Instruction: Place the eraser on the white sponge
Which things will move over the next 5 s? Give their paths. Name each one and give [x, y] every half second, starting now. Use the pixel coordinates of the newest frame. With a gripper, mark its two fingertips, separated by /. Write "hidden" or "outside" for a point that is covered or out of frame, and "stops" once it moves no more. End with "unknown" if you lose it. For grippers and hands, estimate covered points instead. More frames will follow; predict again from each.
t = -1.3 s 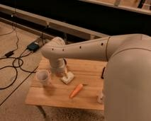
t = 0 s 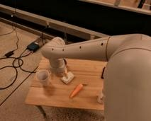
robot's right gripper: [53, 80]/[68, 79] [53, 80]/[68, 79] [55, 80]/[70, 78] [71, 77]/[85, 78] [85, 74]/[98, 77] [93, 73]/[106, 77] [97, 73]/[109, 77] [100, 73]/[112, 76] [100, 72]/[112, 75] [100, 72]/[111, 75] [101, 74]/[109, 76]

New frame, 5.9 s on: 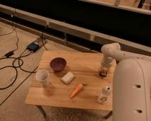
black eraser with orange label: [104, 71] [93, 68] [83, 68] [76, 70] [72, 73] [69, 74] [68, 75] [68, 76] [69, 76] stops
robot's right gripper: [103, 71]/[104, 71] [91, 68]/[92, 68] [82, 69]/[83, 69] [76, 72]/[77, 72] [72, 75]/[73, 75] [69, 76]/[70, 76] [68, 77]/[69, 77] [64, 79]/[73, 76] [64, 79]/[74, 75] [64, 78]/[75, 75] [67, 75]/[78, 72]

